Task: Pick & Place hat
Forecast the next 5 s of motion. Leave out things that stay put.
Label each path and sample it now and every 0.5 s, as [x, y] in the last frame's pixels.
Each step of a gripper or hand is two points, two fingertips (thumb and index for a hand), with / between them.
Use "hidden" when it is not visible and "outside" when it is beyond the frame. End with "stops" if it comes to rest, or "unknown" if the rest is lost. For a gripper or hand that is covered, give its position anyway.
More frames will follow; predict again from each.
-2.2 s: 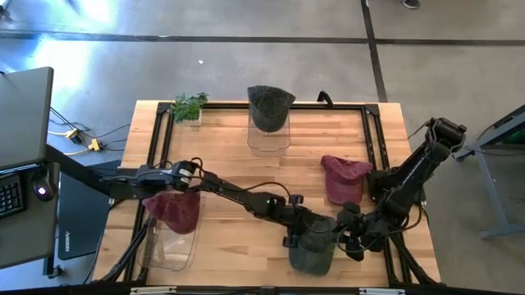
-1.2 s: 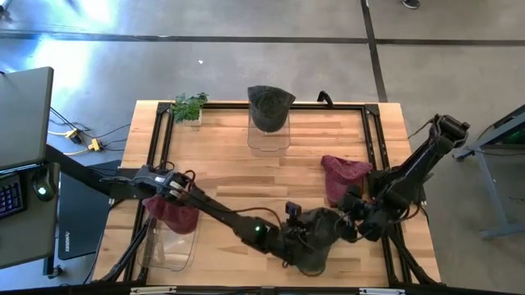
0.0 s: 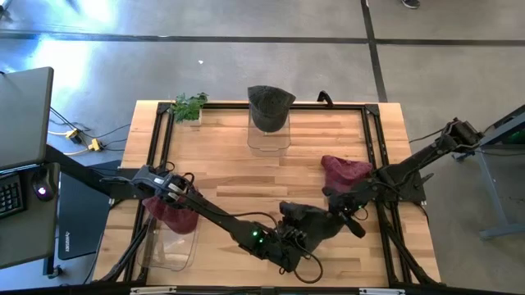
dark green cap: [313, 229] [322, 242] [316, 228] [310, 214] [295, 176] [278, 124] [270, 113] [268, 111] [268, 111] [268, 115] [268, 116]
human hand: outside outside outside outside outside outside [308, 293]/[307, 286] [300, 291]/[293, 275] [302, 286]/[294, 267] [311, 292]/[304, 279] outside
robot's left gripper: [307, 213]/[307, 213] [286, 201]/[288, 210] [294, 241]/[293, 246] [297, 233]/[296, 236] [265, 206]/[265, 209] [245, 164]/[247, 167] [252, 149]/[254, 152] [248, 147]/[249, 150] stops
robot's right gripper: [322, 228]/[322, 227] [332, 239]/[331, 239] [317, 222]/[317, 221] [320, 224]/[320, 224] [301, 179]/[301, 179] [276, 126]/[276, 126] [272, 118]/[272, 118] [270, 108]/[270, 108] [273, 104]/[271, 100] [275, 96]/[274, 84] [275, 127]/[275, 126]

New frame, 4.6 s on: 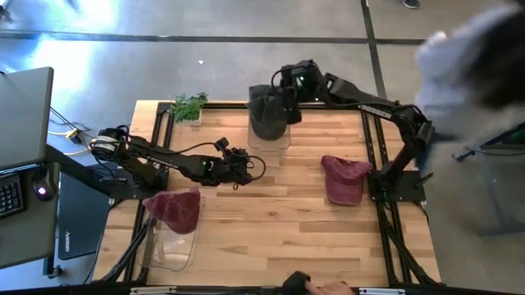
maroon cap: [345, 179] [345, 179] [345, 179] [345, 179] [339, 185] [327, 195] [319, 204] [312, 213] stops
robot's left gripper: [246, 150]/[248, 153] [246, 150]/[248, 153] [256, 159]/[258, 162] [257, 173]/[258, 176] [258, 181]/[259, 185] [261, 195]/[262, 198] [275, 210]/[275, 214] [275, 213]/[274, 216] [274, 212]/[273, 215] [283, 205]/[283, 208] [289, 196]/[289, 199]
robot's right gripper: [274, 103]/[273, 91] [274, 126]/[274, 126] [275, 103]/[275, 103] [315, 129]/[316, 128] [345, 159]/[350, 152] [337, 187]/[337, 186] [310, 204]/[310, 203] [315, 193]/[317, 183] [309, 191]/[309, 191] [311, 196]/[311, 196] [302, 201]/[303, 192]

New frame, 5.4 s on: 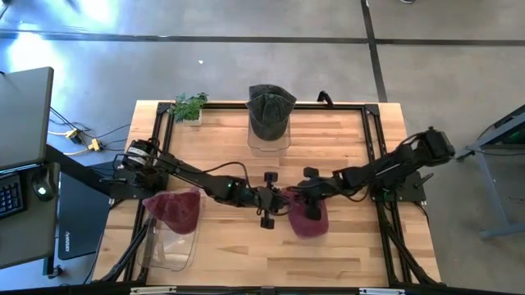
maroon cap: [306, 211] [306, 212] [305, 210] [303, 209] [300, 207] [297, 204] [297, 204] [299, 206] [299, 206] [299, 198] [302, 199]
robot's left gripper: [290, 200]/[289, 203] [292, 196]/[292, 200] [291, 194]/[294, 203] [295, 201]/[295, 202] [297, 193]/[297, 193] [298, 192]/[298, 192] [302, 201]/[302, 201] [305, 203]/[305, 203] [302, 199]/[302, 199] [291, 202]/[291, 204] [295, 201]/[295, 209]
robot's right gripper: [295, 199]/[295, 198] [300, 194]/[300, 194] [315, 195]/[315, 194] [317, 201]/[317, 201] [322, 196]/[322, 196] [317, 189]/[319, 178] [310, 192]/[312, 180] [307, 195]/[304, 182] [307, 202]/[307, 201] [315, 194]/[315, 194] [315, 196]/[314, 196]

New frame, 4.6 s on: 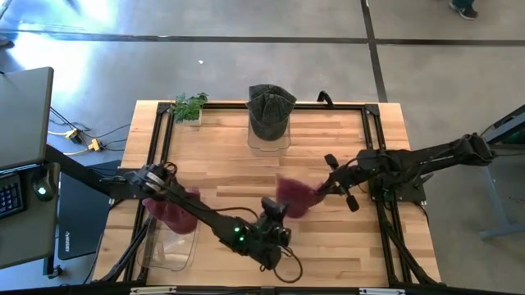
maroon cap: [299, 197] [303, 199] [305, 213] [305, 214] [308, 219] [302, 212] [291, 210] [261, 216] [240, 224] [229, 237] [209, 238]
robot's left gripper: [289, 201]/[289, 203] [297, 195]/[297, 203] [311, 190]/[309, 198] [313, 197]/[310, 205] [315, 205]/[312, 213] [314, 210]/[314, 211] [293, 206]/[293, 206] [252, 208]/[252, 208] [240, 229]/[240, 229] [217, 232]/[217, 232] [197, 228]/[197, 228]

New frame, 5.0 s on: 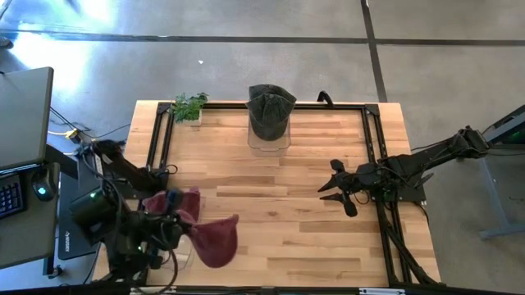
maroon cap: [209, 238] [188, 227] [183, 227] [178, 227] [175, 228] [175, 232] [180, 223] [180, 218] [176, 215] stops
robot's left gripper: [197, 228]/[197, 228] [173, 225]/[173, 225] [158, 222]/[158, 222] [160, 228]/[160, 228] [163, 236]/[163, 236] [174, 237]/[174, 237] [183, 219]/[183, 219] [175, 210]/[175, 210] [169, 207]/[169, 209] [173, 199]/[173, 201] [170, 208]/[170, 208]
robot's right gripper: [320, 198]/[318, 192] [317, 191]/[316, 185] [312, 175]/[312, 169] [310, 166]/[310, 160] [301, 169]/[301, 163] [299, 169]/[299, 163] [299, 171]/[299, 164] [299, 172]/[299, 166] [299, 172]/[299, 166] [300, 174]/[300, 167] [300, 177]/[300, 170]

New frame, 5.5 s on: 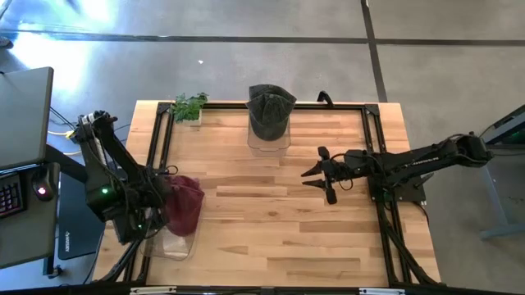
robot's left gripper: [176, 195]/[176, 195] [210, 206]/[210, 206] [250, 179]/[250, 179] [210, 143]/[210, 143] [203, 156]/[203, 156] [206, 164]/[206, 164] [207, 161]/[207, 161] [207, 162]/[207, 162] [208, 172]/[208, 172] stops
robot's right gripper: [301, 183]/[301, 177] [324, 193]/[323, 191] [325, 168]/[325, 168] [332, 154]/[332, 154] [336, 164]/[336, 164] [334, 162]/[334, 162] [330, 160]/[330, 160] [329, 171]/[329, 171] stops

